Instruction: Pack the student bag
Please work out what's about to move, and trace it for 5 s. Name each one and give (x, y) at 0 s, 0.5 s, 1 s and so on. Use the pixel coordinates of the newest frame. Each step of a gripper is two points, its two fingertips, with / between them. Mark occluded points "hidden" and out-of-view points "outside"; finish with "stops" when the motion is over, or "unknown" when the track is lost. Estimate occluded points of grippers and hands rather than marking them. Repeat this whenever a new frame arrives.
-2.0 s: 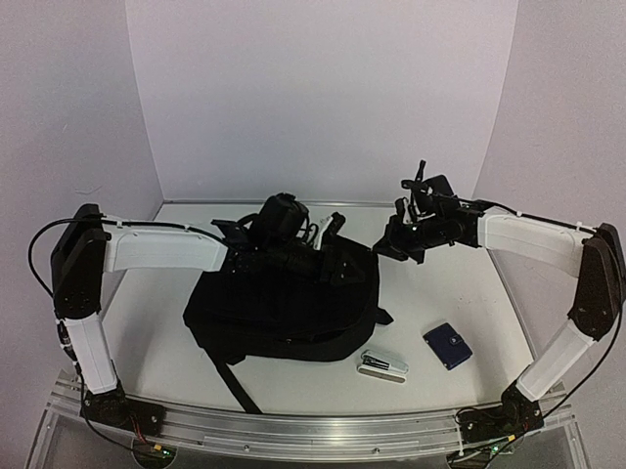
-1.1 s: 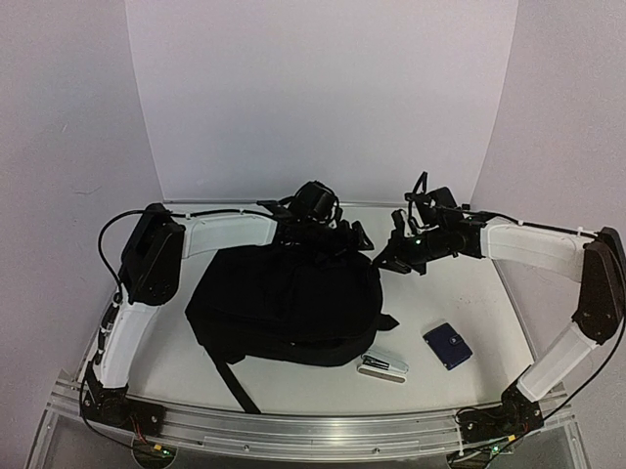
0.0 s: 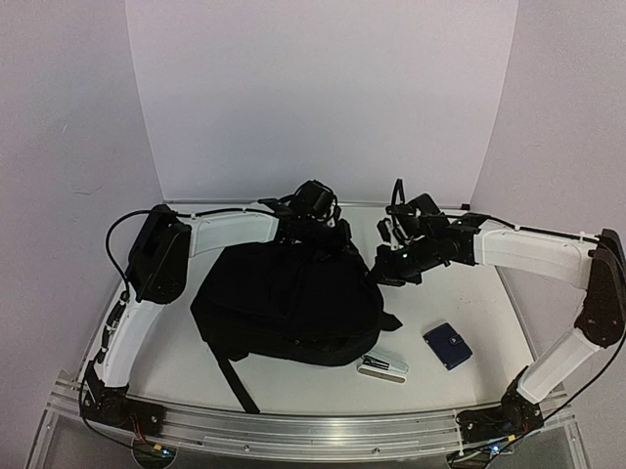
robot's left gripper: (354, 253)/(355, 253) (351, 251)/(352, 250) (350, 247)/(351, 246) (319, 241)/(337, 230) (237, 256)/(267, 237) (193, 324)/(225, 300) (218, 315)/(219, 314) (218, 249)/(218, 248) (205, 234)/(225, 219) (192, 282)/(213, 262) (213, 279)/(237, 266)
robot's right gripper: (369, 280)/(369, 280) (372, 277)/(372, 277) (370, 278)/(370, 278) (360, 271)/(378, 275) (351, 236)/(378, 238) (352, 250)/(361, 250) (357, 260)/(358, 260) (357, 289)/(358, 289) (318, 294)/(344, 293) (248, 335)/(274, 308) (252, 331)/(282, 302)

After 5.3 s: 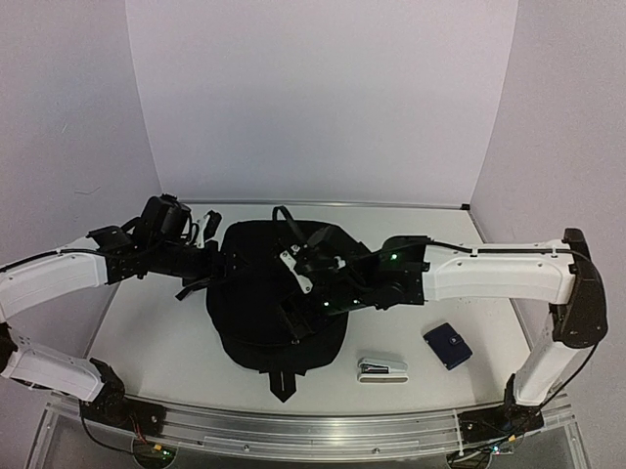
robot's left gripper: (227, 277)/(252, 268) (219, 279)/(246, 266) (212, 279)/(240, 266) (229, 276)/(245, 277) (243, 317)/(258, 324) (237, 320)/(256, 329) (235, 323)/(254, 336) (242, 336)/(257, 343) (246, 335)/(259, 338) (234, 328)/(246, 329) (224, 296)/(240, 297)
robot's right gripper: (276, 321)/(306, 298) (254, 352)/(275, 321) (259, 341)/(270, 323) (279, 308)/(279, 308) (279, 294)/(279, 294) (277, 294)/(277, 294) (275, 295)/(275, 295) (275, 294)/(275, 294) (270, 301)/(270, 301) (251, 315)/(253, 314) (249, 319)/(272, 307)

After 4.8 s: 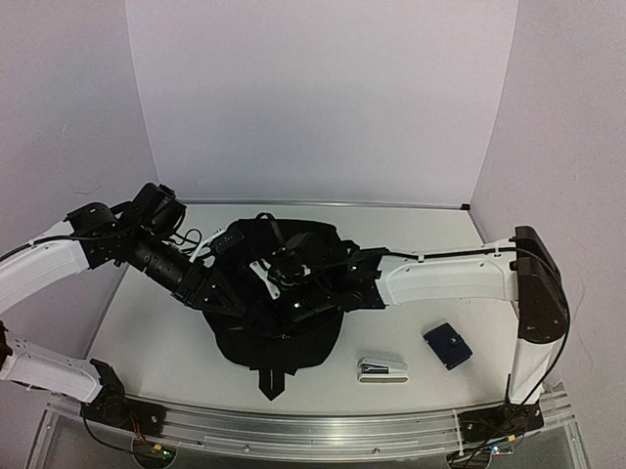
robot's left gripper: (231, 309)/(244, 311) (234, 277)/(255, 274) (279, 303)/(303, 304) (292, 321)/(310, 323) (300, 330)/(300, 330) (274, 311)/(275, 311) (248, 302)/(249, 302) (218, 284)/(218, 284) (242, 289)/(242, 289) stops
robot's right gripper: (246, 328)/(256, 321) (295, 259)/(334, 258) (326, 297)/(357, 304) (321, 301)/(345, 308) (324, 302)/(341, 307) (335, 303)/(337, 304) (348, 296)/(349, 297) (356, 288)/(357, 289) (334, 260)/(364, 259) (252, 323)/(271, 299) (262, 316)/(264, 313)

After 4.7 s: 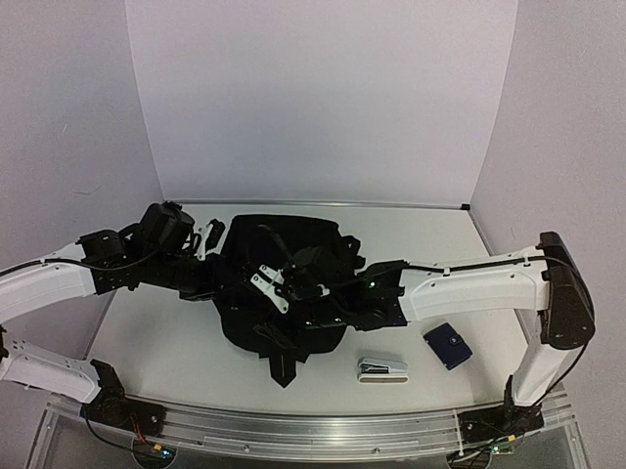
robot's left gripper: (240, 287)/(240, 287) (235, 283)/(235, 283) (221, 271)/(221, 271) (211, 261)/(211, 260) (221, 247)/(221, 247) (222, 250)/(223, 250) (221, 249)/(221, 249) (221, 248)/(222, 247) (222, 250)/(222, 250) (208, 249)/(212, 245) (188, 269)/(206, 249)
robot's right gripper: (257, 328)/(272, 306) (264, 316)/(264, 316) (284, 317)/(284, 317) (289, 312)/(289, 312) (267, 310)/(289, 291) (217, 307)/(247, 284) (236, 298)/(238, 297) (255, 307)/(256, 306) (259, 318)/(260, 317) (240, 325)/(282, 302) (310, 239)/(350, 240)

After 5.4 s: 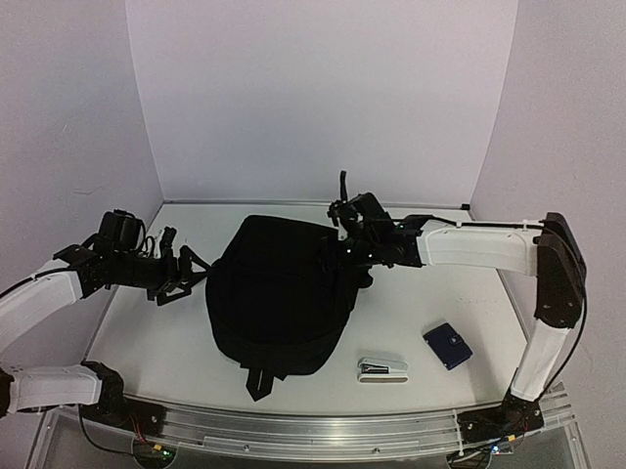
black backpack: (282, 294) (282, 294) (281, 294) (281, 295) (281, 295) (280, 294) (273, 291) (271, 271) (270, 264) (268, 263) (258, 272)
robot's left gripper: (190, 290)/(212, 272) (194, 298)/(215, 281) (206, 297)/(211, 293) (210, 296)/(210, 296) (210, 296)/(211, 296) (210, 297)/(211, 296) (200, 290)/(200, 289) (203, 239)/(203, 238) (196, 223)/(214, 215) (187, 218)/(201, 209) (217, 240)/(237, 229)
robot's right gripper: (317, 258)/(335, 258) (307, 259)/(320, 259) (312, 257)/(312, 257) (285, 252)/(285, 252) (254, 245)/(254, 245) (230, 242)/(230, 242) (227, 242)/(253, 244) (292, 211)/(328, 215) (330, 234)/(355, 237) (337, 248)/(339, 249) (330, 274)/(330, 274)

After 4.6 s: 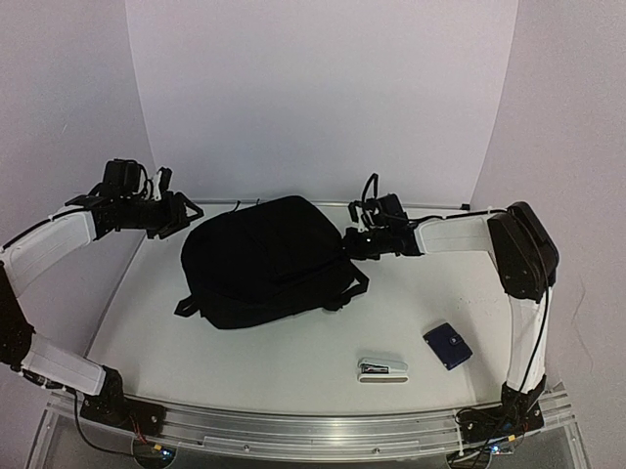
black backpack: (268, 263) (256, 274) (253, 280) (254, 280) (254, 281) (256, 284) (257, 286) (256, 287) (257, 287) (264, 282) (268, 282)
robot's left gripper: (190, 222)/(203, 213) (225, 248)/(247, 238) (242, 263)/(271, 265) (228, 258)/(247, 262) (235, 268)/(237, 268) (241, 275)/(242, 275) (244, 274)/(245, 274) (242, 275)/(243, 275) (239, 273)/(240, 273) (247, 266)/(248, 265) (245, 266)/(246, 265)
robot's right gripper: (337, 250)/(337, 250) (324, 284)/(324, 284) (319, 297)/(319, 297) (322, 296)/(322, 296) (325, 295)/(325, 295) (328, 285)/(345, 287) (274, 268)/(297, 266) (256, 283)/(277, 279) (277, 273)/(277, 273) (299, 248)/(300, 248) (304, 252)/(305, 252)

